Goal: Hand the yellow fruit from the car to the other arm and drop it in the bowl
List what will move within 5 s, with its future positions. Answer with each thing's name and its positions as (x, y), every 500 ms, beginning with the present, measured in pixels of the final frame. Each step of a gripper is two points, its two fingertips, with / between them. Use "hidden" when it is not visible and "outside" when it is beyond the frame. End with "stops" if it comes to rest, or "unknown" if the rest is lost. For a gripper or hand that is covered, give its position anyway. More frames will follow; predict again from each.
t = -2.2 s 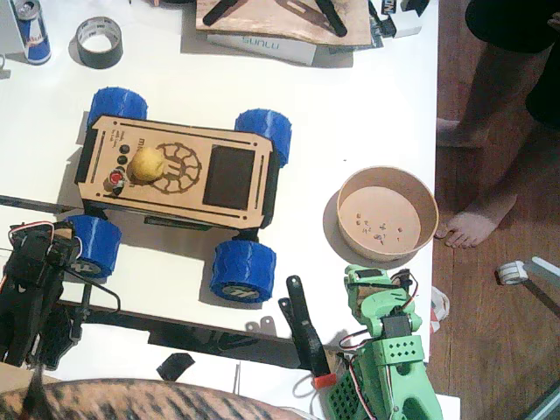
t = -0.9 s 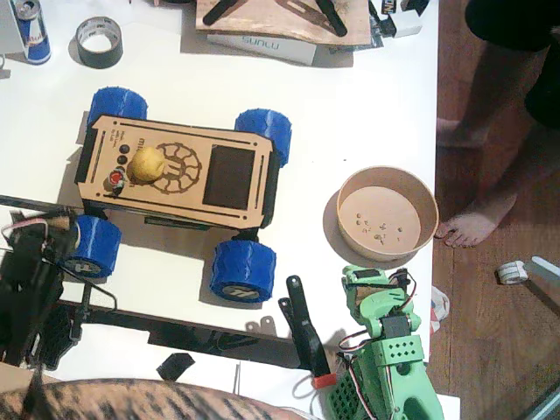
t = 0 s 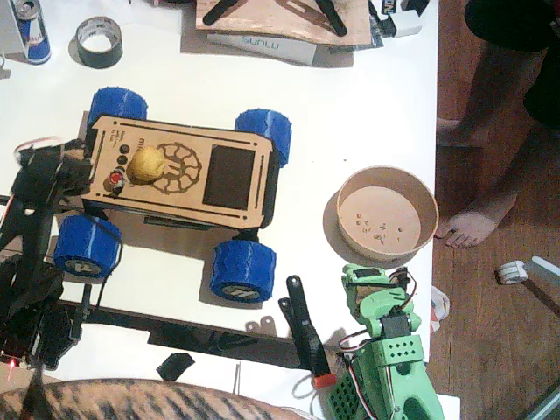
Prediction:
yellow fruit: (147, 165) (147, 165) (147, 165) (147, 165) (147, 165) (147, 165) (147, 165) (144, 156) (145, 153) (162, 196) (185, 271)
left gripper: (66, 185)/(73, 188) (92, 165)/(98, 169) (116, 155)/(126, 168) (123, 149)/(137, 173) (128, 147)/(142, 176) (133, 149)/(144, 177) (137, 150)/(146, 176) (135, 143)/(143, 168) (136, 139)/(141, 166) (157, 178)/(155, 210) (178, 253)/(178, 287)
right gripper: (346, 267)/(345, 278) (346, 267)/(345, 278) (346, 267)/(345, 278) (346, 267)/(345, 278) (346, 267)/(345, 278) (346, 267)/(345, 278) (346, 267)/(345, 278) (346, 267)/(345, 278) (345, 261)/(345, 272) (334, 250)/(337, 259) (311, 246)/(315, 254)

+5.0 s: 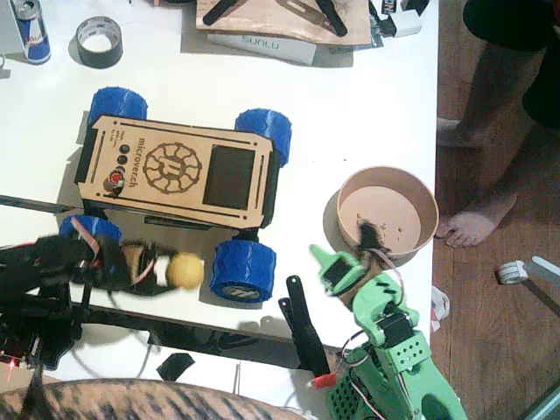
yellow fruit: (185, 271) (193, 313) stops
left gripper: (178, 253)/(178, 287) (189, 297)/(186, 329) stops
right gripper: (311, 246)/(315, 254) (255, 275)/(258, 280) (224, 311)/(233, 304) (209, 334)/(229, 311) (202, 330)/(224, 307) (193, 321)/(215, 302) (187, 311)/(208, 297) (180, 305)/(201, 295) (180, 306)/(200, 298) (183, 308)/(200, 302) (186, 309)/(200, 306)

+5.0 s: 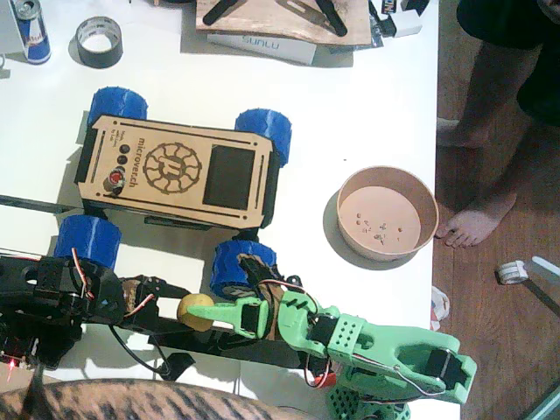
yellow fruit: (195, 312) (194, 311) (196, 310) (214, 290) (250, 243) (286, 204) (322, 198) (358, 191) (389, 190) (396, 210) (403, 216)
left gripper: (192, 295)/(189, 329) (190, 292)/(189, 328) (191, 281)/(190, 328) (191, 263)/(192, 326) (189, 259)/(193, 322) (178, 255)/(185, 314) (133, 252)/(140, 292) (87, 250)/(95, 270) (51, 249)/(59, 254) (53, 258)/(59, 262) (53, 258)/(59, 262)
right gripper: (186, 309)/(200, 306) (191, 309)/(198, 311) (193, 309)/(199, 310) (211, 289)/(217, 291) (249, 240)/(253, 247) (288, 200)/(289, 211) (328, 192)/(323, 207) (367, 184)/(357, 203) (401, 176)/(384, 199) (409, 166)/(384, 199) (376, 194)/(364, 216)

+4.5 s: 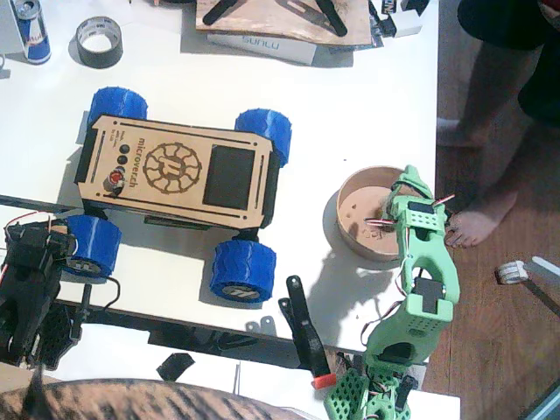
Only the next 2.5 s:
yellow fruit: (396, 210) (403, 216) (410, 221) stops
right gripper: (409, 166)/(384, 199) (376, 194)/(364, 216) (343, 221)/(344, 233) (346, 248)/(347, 258) (339, 269)/(339, 280) (339, 270)/(339, 282)

